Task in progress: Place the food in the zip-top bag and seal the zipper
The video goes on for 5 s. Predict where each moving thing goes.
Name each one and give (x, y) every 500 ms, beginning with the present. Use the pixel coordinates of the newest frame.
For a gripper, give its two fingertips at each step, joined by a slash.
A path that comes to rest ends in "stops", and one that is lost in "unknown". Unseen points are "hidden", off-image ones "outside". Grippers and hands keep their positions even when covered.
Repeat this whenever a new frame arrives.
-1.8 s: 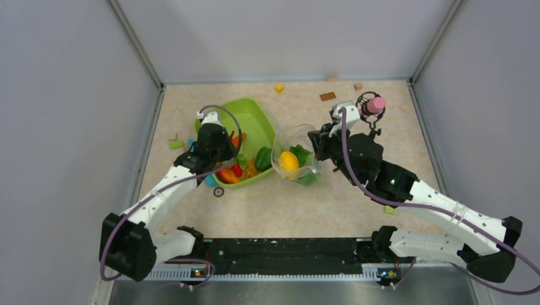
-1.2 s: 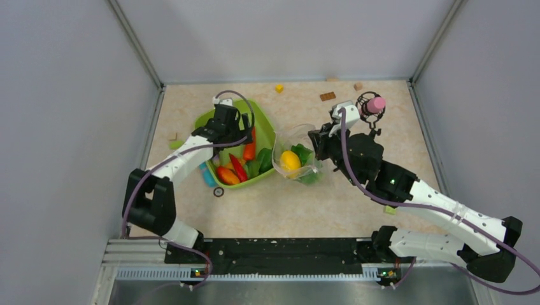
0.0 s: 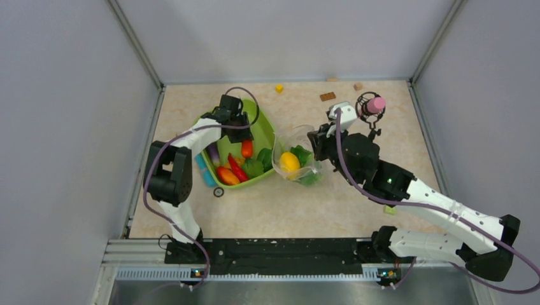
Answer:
orange toy carrot: (248, 150) (248, 140) (255, 143) (271, 144) (284, 146) (286, 149) (282, 158) (275, 168) (276, 168) (276, 168) (280, 162)
clear zip-top bag: (297, 156) (295, 157) (293, 162) (294, 166) (297, 169) (295, 171) (293, 173) (291, 174) (291, 172) stops
yellow toy lemon: (289, 163) (287, 164) (285, 169) (286, 174) (288, 178) (282, 179) (281, 184) (279, 187) (280, 184) (280, 184) (281, 178)
green leafy toy vegetable: (304, 164) (303, 166) (300, 170) (301, 173) (302, 176) (299, 180) (298, 183) (298, 185) (298, 182) stops
left gripper: (251, 139)/(240, 142) (253, 131)/(250, 137) (258, 132)/(261, 141) (272, 131)/(278, 146) (284, 134)/(290, 149) (286, 138)/(292, 150) (282, 145)/(289, 162) (273, 149)/(285, 177) (264, 153)/(277, 175) (262, 163)/(272, 178) (265, 164)/(271, 171)
right gripper: (308, 134)/(310, 138) (309, 136)/(310, 140) (299, 142)/(301, 145) (295, 146)/(297, 150) stops

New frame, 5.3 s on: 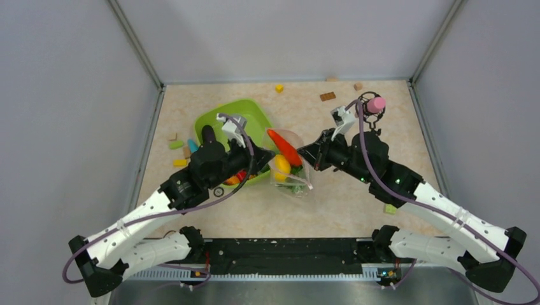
orange toy carrot: (286, 150) (306, 146) (316, 137) (316, 140) (313, 155) (314, 151) (316, 166) (304, 173) stops
clear zip-top bag: (289, 163) (301, 157) (308, 149) (307, 143) (308, 141) (309, 141) (328, 169) (324, 185) stops
yellow toy lemon: (281, 168) (291, 160) (301, 156) (302, 149) (296, 148) (296, 152) (319, 182) (309, 192) stops
green leafy toy vegetable: (294, 178) (301, 171) (308, 167) (307, 157) (301, 155) (304, 157) (342, 185) (333, 193) stops
left gripper: (273, 152)/(275, 155) (289, 144)/(291, 147) (303, 135)/(304, 139) (300, 122)/(302, 127) (296, 118)/(298, 123) (297, 121)/(300, 126) (290, 154)/(292, 162) (281, 162)/(284, 169) (280, 166)/(285, 173) (280, 164)/(284, 171) (282, 160)/(284, 166)
right gripper: (298, 149)/(300, 152) (315, 147)/(316, 151) (321, 138)/(323, 143) (321, 140)/(322, 145) (324, 147)/(325, 151) (322, 136)/(324, 139) (317, 140)/(319, 144) (304, 158)/(305, 162) stops

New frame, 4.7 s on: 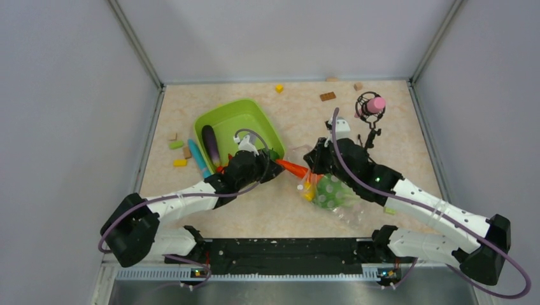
orange toy carrot: (301, 172) (302, 171) (306, 174) (316, 179) (316, 179) (307, 172) (315, 162) (318, 157) (311, 153) (303, 156) (301, 158)
clear zip-top bag: (326, 186) (326, 186) (327, 188) (333, 196) (328, 202) (310, 198) (317, 187) (321, 182) (317, 176) (312, 178) (312, 179)
yellow toy lemon: (309, 190) (310, 190) (311, 193) (315, 198) (309, 197) (294, 189) (303, 181) (308, 179) (302, 172) (298, 177) (298, 178)
green leafy toy vegetable: (332, 193) (332, 193) (335, 196) (341, 205) (330, 214) (308, 213) (320, 202) (324, 197) (322, 191) stops
left gripper: (279, 163)/(284, 169) (283, 158)/(285, 164) (288, 157)/(289, 162) (297, 158)/(298, 163) (305, 156)/(306, 165) (304, 152)/(307, 164) (296, 150)/(306, 167) (285, 145)/(293, 162) (271, 143)/(268, 162) (272, 140)/(267, 157) (277, 146)/(264, 155)
right gripper: (304, 156)/(305, 159) (303, 156)/(304, 159) (302, 157)/(303, 161) (302, 160)/(303, 163) (305, 160)/(307, 163) (313, 153)/(315, 156) (323, 147)/(324, 151) (319, 144)/(320, 148) (315, 140)/(317, 144) (308, 145)/(309, 148) (305, 146)/(306, 149)

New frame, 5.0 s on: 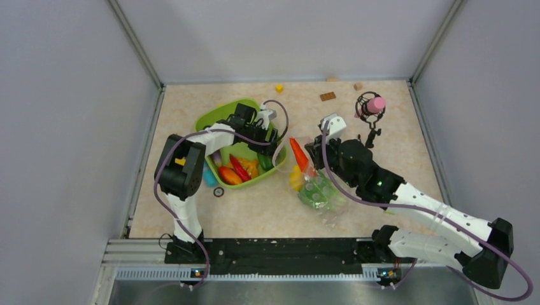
orange toy carrot: (300, 158) (302, 160) (305, 163) (298, 165) (294, 161) (291, 158) (292, 158) (302, 157) (313, 152) (323, 140) (321, 134)
clear zip-top bag: (312, 179) (315, 181) (317, 183) (309, 179) (306, 175) (303, 171) (299, 169) (300, 162) (303, 150) (310, 132) (309, 132)
yellow toy lemon: (298, 179) (299, 181) (300, 184) (288, 183) (287, 183) (287, 183) (289, 185) (288, 175) (290, 160) (297, 139) (294, 134)
green leafy toy vegetable: (320, 192) (322, 194) (324, 196) (311, 194) (309, 189) (308, 184) (306, 184) (300, 176) (298, 164) (303, 146) (305, 135)
green bell pepper: (267, 158) (278, 160) (288, 161) (288, 157) (285, 162) (284, 167) (285, 169) (291, 165) (298, 155) (307, 135) (308, 136)
left gripper: (278, 147)/(264, 155) (285, 147)/(277, 161) (292, 147)/(290, 167) (290, 140)/(296, 158) (285, 141)/(296, 161) (279, 144)/(292, 164) (268, 153)/(276, 160) (279, 139)/(285, 145) (291, 120)/(294, 126) (301, 93)/(299, 102) (303, 102)/(300, 109)
right gripper: (305, 146)/(306, 149) (306, 147)/(308, 150) (308, 148)/(310, 152) (300, 151)/(301, 153) (300, 149)/(302, 152) (301, 147)/(303, 150) (305, 144)/(307, 148) (308, 151)/(311, 161) (314, 153)/(317, 165) (324, 144)/(325, 152) (324, 145)/(325, 151)

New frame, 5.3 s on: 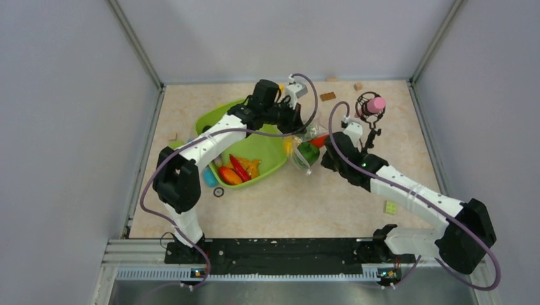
orange toy carrot: (318, 142) (322, 143) (313, 147) (311, 156) (305, 155) (305, 154) (307, 151) (310, 150) (310, 150) (310, 154) (313, 156)
clear zip-top bag: (306, 147) (310, 144) (314, 160) (311, 167) (308, 168) (308, 167) (309, 165) (310, 164) stops
yellow toy lemon: (290, 147) (297, 154) (309, 182) (311, 190) (307, 190) stops
green leafy toy vegetable: (306, 141) (308, 149) (322, 179) (321, 184) (321, 184) (321, 183) stops
green bell pepper: (308, 152) (306, 148) (303, 162) (302, 170) (297, 171) (297, 169) (298, 167) stops
red chili pepper: (239, 168) (239, 168) (239, 168) (239, 168) (239, 168) (239, 168) (242, 164) (242, 139) (264, 128) (302, 134) (310, 144)
left gripper: (303, 125)/(300, 131) (301, 117)/(304, 122) (294, 116)/(299, 123) (264, 127)/(276, 133) (245, 126)/(250, 144) (248, 154)/(230, 162) (244, 153)/(236, 158) (241, 127)/(238, 133) (266, 117)/(265, 122) (304, 121)/(307, 128) (311, 131)/(315, 138)
right gripper: (323, 158)/(323, 163) (322, 148)/(324, 153) (321, 142)/(322, 146) (321, 148)/(323, 152) (316, 147)/(317, 150) (318, 145)/(319, 149) (321, 144)/(323, 147) stops

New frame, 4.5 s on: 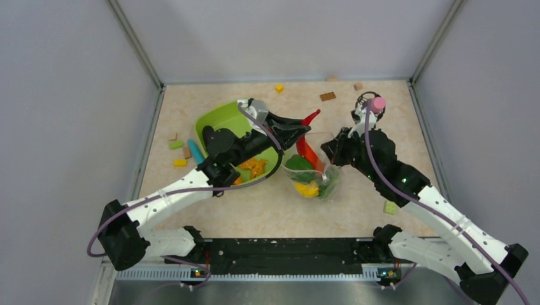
orange toy carrot: (310, 154) (313, 156) (314, 152) (311, 150) (311, 150) (309, 153) (306, 151) (312, 147) (313, 145) (311, 142) hidden
clear zip-top bag: (312, 165) (314, 164) (314, 162) (314, 162) (312, 162) (311, 164) (309, 163) (307, 157) (306, 153) (306, 149) (312, 152)
yellow toy lemon: (308, 188) (309, 185) (312, 181) (313, 182) (313, 181) (312, 183) (308, 182) (300, 177) (297, 172) (294, 166) (299, 170)
green leafy toy vegetable: (323, 181) (323, 179) (322, 173) (323, 174) (321, 173) (320, 175) (317, 174) (309, 172) (305, 167) (300, 159) hidden
green bell pepper: (300, 168) (302, 166) (303, 164) (302, 162) (303, 163) (301, 165) (299, 164) (299, 158) (298, 154) (295, 151) hidden
red chili pepper: (305, 135) (310, 145) (317, 156) (312, 164) (306, 166) (306, 167) (304, 167) (305, 160) (306, 155) (304, 147) hidden
left gripper: (306, 121)/(310, 128) (312, 132)/(316, 139) (314, 138)/(322, 153) (293, 141)/(310, 163) (266, 146)/(286, 156) (279, 145)/(289, 155) (284, 147)/(287, 153) (288, 138)/(290, 143) (294, 133)/(296, 138) (297, 124)/(306, 129) (294, 112)/(325, 120)
right gripper: (321, 145)/(323, 148) (321, 143)/(323, 146) (322, 141)/(323, 144) (323, 140)/(325, 143) (324, 139)/(325, 143) (321, 141)/(323, 144) (316, 147)/(318, 150) (315, 151)/(324, 165) (320, 155)/(325, 163) (322, 153)/(324, 157) (327, 143)/(329, 148)

